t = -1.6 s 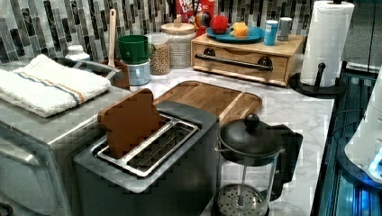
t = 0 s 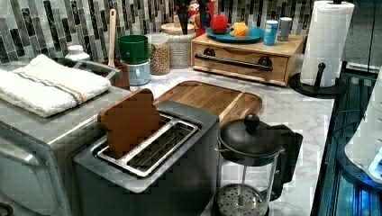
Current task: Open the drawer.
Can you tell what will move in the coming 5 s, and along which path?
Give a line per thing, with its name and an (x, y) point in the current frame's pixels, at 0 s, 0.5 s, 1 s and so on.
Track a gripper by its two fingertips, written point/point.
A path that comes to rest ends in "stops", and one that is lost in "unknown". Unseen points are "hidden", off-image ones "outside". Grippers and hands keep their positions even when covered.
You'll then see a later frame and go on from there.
black robot gripper: (185, 33)/(203, 26) (201, 42)/(216, 35) (214, 49)/(228, 41) (220, 55)/(234, 47) (214, 55)/(229, 47) (212, 57)/(226, 49) (209, 60)/(223, 52) (212, 70)/(226, 61) (216, 74)/(229, 65) (211, 78)/(225, 70) (204, 85)/(218, 78)

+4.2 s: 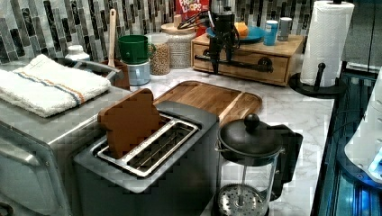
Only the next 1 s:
wooden drawer with black handle: (241, 60) (238, 63) (232, 68)
black robot gripper: (215, 74)/(229, 65) (208, 81)/(222, 73) (199, 90)/(214, 82)

